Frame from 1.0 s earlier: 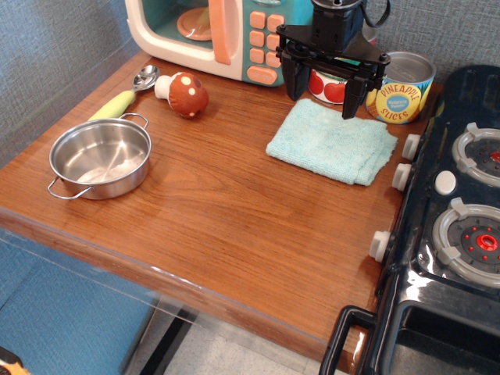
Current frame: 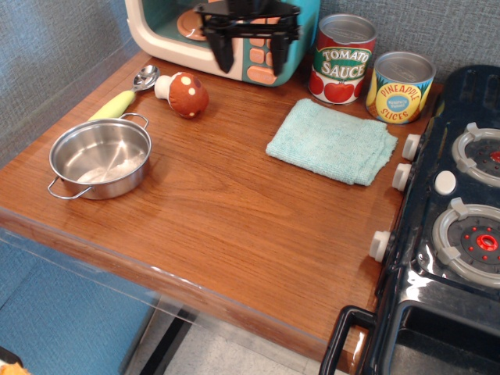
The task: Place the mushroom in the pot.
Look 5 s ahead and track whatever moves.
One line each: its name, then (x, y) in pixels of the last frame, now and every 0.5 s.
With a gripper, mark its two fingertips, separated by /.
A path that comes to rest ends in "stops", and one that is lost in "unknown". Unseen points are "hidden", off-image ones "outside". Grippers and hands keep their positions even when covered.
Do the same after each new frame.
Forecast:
red and white toy mushroom: (184, 94) (184, 94) (187, 92) (197, 89) (206, 84) stops
black robot gripper: (226, 72)/(277, 75) (190, 75)/(240, 79) (172, 85)/(219, 90) (181, 107)/(223, 111) (202, 103)/(222, 105) (229, 91)/(238, 92) (202, 81)/(236, 83) (196, 84)/(237, 88) (190, 87)/(238, 93) (189, 92)/(233, 98) (200, 101)/(226, 103)

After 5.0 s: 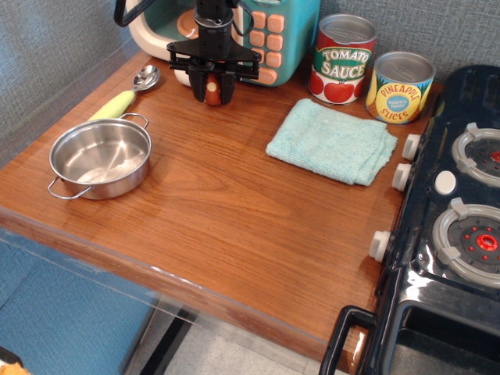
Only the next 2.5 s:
red and white toy mushroom: (206, 82) (213, 87) (201, 89) (127, 94) (101, 111) (108, 143)
black robot gripper: (200, 101)/(226, 103) (206, 108)/(230, 109) (191, 111)/(216, 113) (114, 115)/(141, 117) (74, 124)/(118, 120) (53, 122)/(113, 117)

